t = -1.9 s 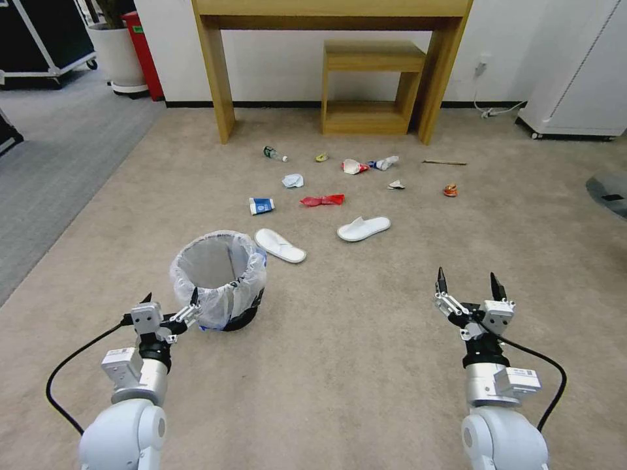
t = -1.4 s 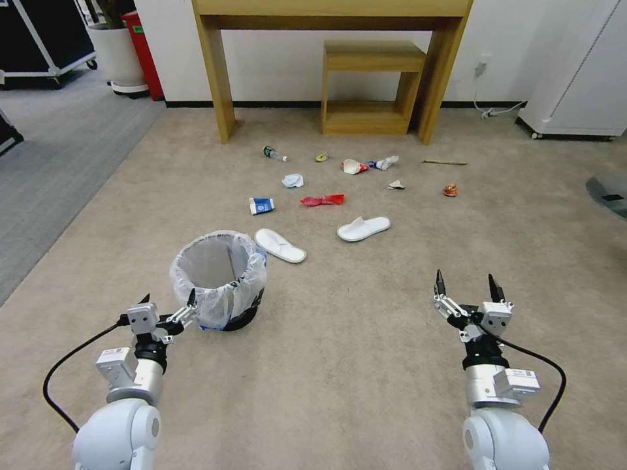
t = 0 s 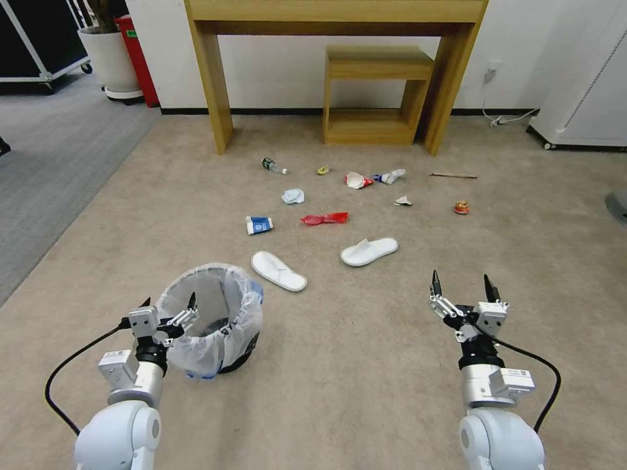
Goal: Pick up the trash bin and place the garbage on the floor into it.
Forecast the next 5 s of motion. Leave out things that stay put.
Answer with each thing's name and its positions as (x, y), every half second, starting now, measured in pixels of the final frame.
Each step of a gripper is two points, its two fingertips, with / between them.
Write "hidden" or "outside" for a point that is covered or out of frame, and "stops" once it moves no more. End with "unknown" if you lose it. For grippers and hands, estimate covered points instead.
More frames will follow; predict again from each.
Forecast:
trash bin with white liner: (210, 321) (203, 341) (198, 357) (198, 357) (198, 357) (199, 358) (202, 358) (205, 359) (198, 349) (191, 336) (183, 335)
white slipper: (369, 252) (370, 262) (371, 270) stops
white slipper: (278, 271) (277, 283) (275, 292) stops
robot's left gripper: (150, 302)/(196, 296) (151, 303)/(196, 296) (146, 307)/(191, 300) (128, 330)/(171, 321) (129, 349)/(170, 339) (137, 354)/(169, 345) (156, 354)/(165, 352) (164, 354)/(166, 353) (157, 330)/(158, 330) (148, 318)/(149, 318) (136, 321)/(137, 320)
robot's right gripper: (487, 278)/(436, 273) (486, 278)/(435, 273) (486, 277)/(436, 272) (486, 278)/(436, 273) (487, 281)/(437, 275) (487, 282)/(437, 276) (485, 282)/(436, 276) (483, 283)/(434, 277) (490, 284)/(440, 278) (498, 283)/(448, 276) (514, 280)/(461, 272)

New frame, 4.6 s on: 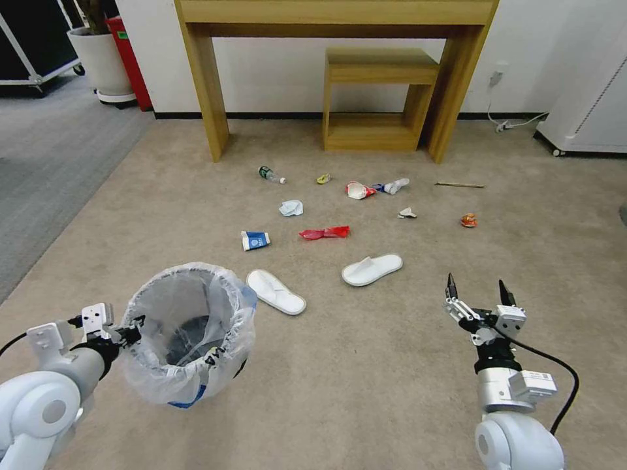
trash bin with white liner: (189, 334) (181, 336) (182, 338) (182, 339) (181, 341) (179, 340) (177, 340) (173, 340) (173, 340) (175, 337) (179, 335)
white slipper: (371, 270) (371, 270) (371, 270) (372, 271) (373, 275) (377, 288) (379, 299) (380, 308) (380, 310) (382, 314) (383, 317)
white slipper: (275, 292) (275, 292) (275, 292) (275, 292) (276, 298) (276, 312) (274, 325) (273, 336) (272, 338) (273, 343) (273, 347)
robot's left gripper: (142, 318)/(143, 318) (135, 322)/(136, 321) (137, 323)/(138, 323) (137, 325)/(137, 325) (136, 326)/(137, 326) (134, 325)/(135, 325) (132, 326)/(132, 326) (129, 327)/(129, 327) (128, 326)/(129, 326) (129, 326)/(129, 326) (136, 320)/(136, 320)
robot's right gripper: (503, 283)/(452, 276) (517, 280)/(463, 272) (517, 280)/(463, 272) (513, 282)/(459, 275) (509, 283)/(455, 275) (508, 282)/(455, 275) (506, 283)/(454, 275) (505, 283)/(453, 276) (504, 284)/(452, 276) (503, 283)/(452, 276) (502, 293)/(453, 281)

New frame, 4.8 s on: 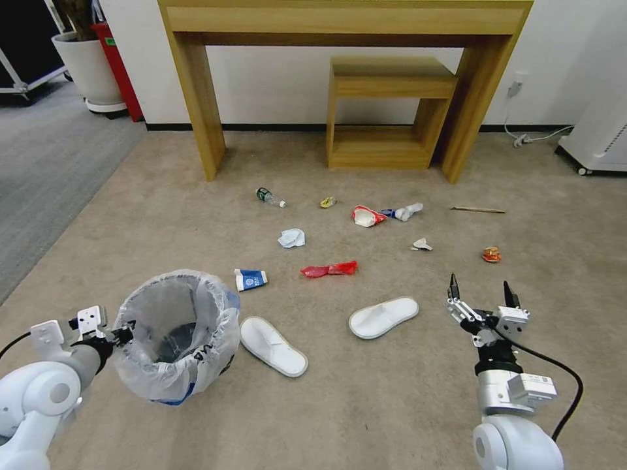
trash bin with white liner: (177, 336) (182, 335) (181, 341) (182, 346) (182, 346) (185, 346) (186, 344) (190, 344) (189, 346) (196, 344) (193, 341)
white slipper: (383, 317) (383, 317) (383, 317) (383, 317) (383, 317) (383, 317) (383, 317) (383, 316) (383, 315) (367, 234) (327, 213)
robot's left gripper: (134, 322)/(134, 322) (140, 321)/(140, 321) (138, 328)/(139, 327) (138, 333)/(139, 333) (139, 333)/(140, 333) (141, 333)/(142, 333) (143, 332)/(143, 332) (147, 332)/(147, 332) (147, 333)/(147, 333) (153, 331)/(154, 331) (147, 328)/(148, 328)
robot's right gripper: (508, 286)/(456, 277) (490, 311)/(450, 290) (432, 320)/(403, 296) (397, 324)/(371, 302) (400, 327)/(374, 307) (386, 317)/(361, 299) (386, 320)/(368, 308) (378, 320)/(373, 317) (377, 319)/(377, 319) (363, 243)/(363, 243) (331, 232)/(330, 232)

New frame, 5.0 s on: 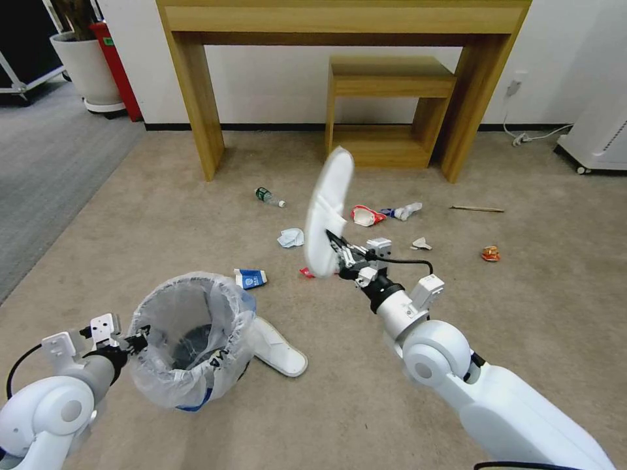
trash bin with white liner: (193, 341) (196, 338) (199, 336) (200, 335) (197, 334) (195, 333) (188, 336) (178, 342) (174, 348) (181, 344) (183, 340)
white slipper: (327, 213) (248, 226) (168, 238) (134, 262) (145, 292) (174, 328) (183, 348) (172, 354) (168, 359) (176, 355) (177, 351)
robot's left gripper: (147, 328)/(148, 328) (157, 324)/(158, 323) (154, 323)/(155, 323) (151, 322)/(151, 321) (148, 320)/(149, 320) (146, 320)/(147, 320) (136, 324)/(136, 324) (130, 332)/(131, 331) (126, 338)/(127, 338) (136, 334)/(137, 334) (135, 331)/(136, 331)
robot's right gripper: (331, 232)/(330, 232) (243, 228)/(243, 228) (171, 263)/(171, 263) (157, 288)/(157, 288) (168, 305)/(167, 309) (177, 289)/(165, 321) (251, 241)/(220, 271) (307, 245)/(275, 267) (316, 282)/(285, 302) (303, 319)/(272, 338) (280, 324)/(251, 345)

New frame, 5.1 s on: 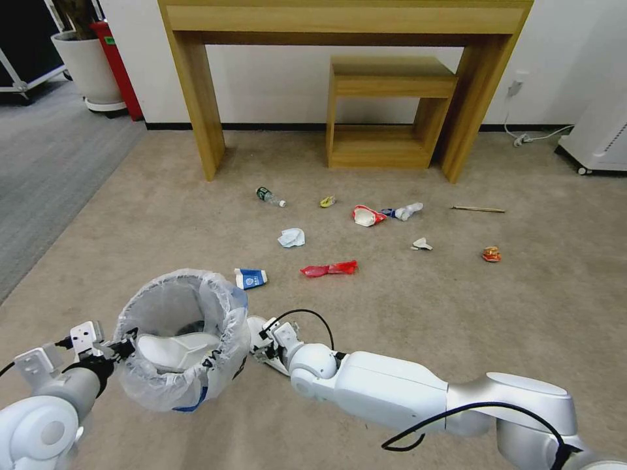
trash bin with white liner: (183, 340) (187, 338) (187, 335) (187, 332) (187, 331) (187, 332) (189, 334) (198, 334) stops
white slipper: (177, 351) (182, 350) (183, 347) (184, 344) (184, 342) (182, 343) (185, 345) (194, 345) stops
white slipper: (273, 347) (273, 347) (273, 347) (274, 346) (277, 345) (280, 334) (280, 286) (280, 224) (209, 225) (142, 270) (149, 293)
robot's left gripper: (136, 331)/(137, 330) (139, 329)/(140, 329) (139, 326)/(140, 326) (141, 323)/(142, 322) (140, 323)/(141, 323) (138, 324)/(139, 324) (142, 325)/(143, 325) (151, 324)/(151, 323) stops
robot's right gripper: (284, 324)/(255, 346) (289, 330)/(262, 350) (279, 331)/(255, 350) (269, 332)/(251, 347) (271, 340)/(267, 343) (275, 334)/(275, 334) (289, 281)/(289, 281) (283, 225)/(283, 225) (213, 237)/(213, 237) (158, 279)/(157, 279) (163, 296)/(162, 298)

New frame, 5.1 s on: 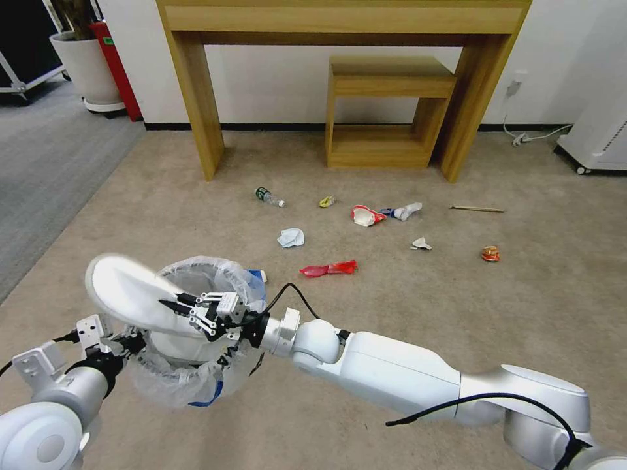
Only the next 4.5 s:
trash bin with white liner: (197, 331) (192, 334) (188, 337) stops
white slipper: (193, 342) (189, 346) (184, 350) stops
white slipper: (150, 298) (163, 316) (177, 335) stops
robot's right gripper: (167, 294)/(162, 302) (195, 257)/(171, 285) (342, 193)/(306, 207) (472, 218)/(427, 218) (508, 249)/(459, 246) (514, 257)/(465, 253) (504, 259)/(456, 256) (498, 266)/(451, 263) (497, 269)/(450, 266) (493, 269)/(447, 267)

